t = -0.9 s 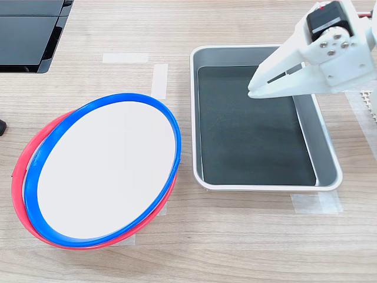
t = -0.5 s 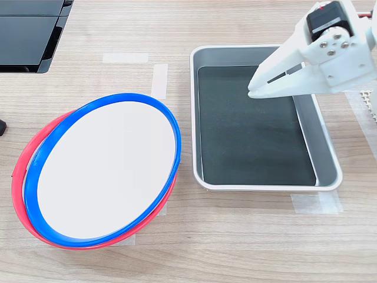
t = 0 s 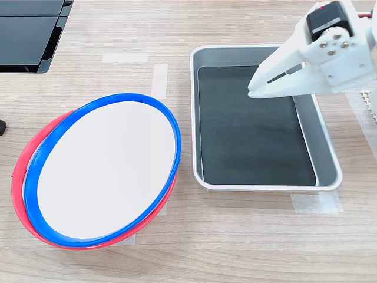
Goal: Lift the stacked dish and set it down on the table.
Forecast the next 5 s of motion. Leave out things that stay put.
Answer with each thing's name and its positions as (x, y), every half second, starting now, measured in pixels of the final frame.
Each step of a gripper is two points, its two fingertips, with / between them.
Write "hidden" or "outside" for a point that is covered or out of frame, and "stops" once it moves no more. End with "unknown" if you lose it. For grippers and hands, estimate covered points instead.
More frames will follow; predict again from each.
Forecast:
white bowl with blue rim: (103, 170) (103, 170) (103, 170) (103, 170) (102, 169) (95, 169) (100, 129) (109, 80) (114, 43) (111, 53) (115, 57)
gripper: (252, 48)/(252, 48) (252, 49)/(252, 50) (250, 58)/(252, 64) (184, 89)/(205, 100) (154, 143)/(166, 144) (149, 134)/(149, 135) (147, 81)/(148, 81) outside (147, 14)/(147, 14) (145, 30)/(145, 30) (154, 47)/(157, 49)

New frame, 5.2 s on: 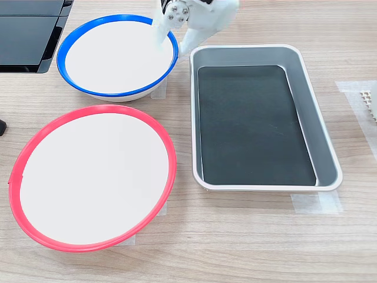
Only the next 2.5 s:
gripper: (155, 39)/(166, 44) (199, 5)/(199, 5) (243, 25)/(243, 25) (252, 51)/(252, 51) (252, 54)/(252, 54) (252, 54)/(252, 54)

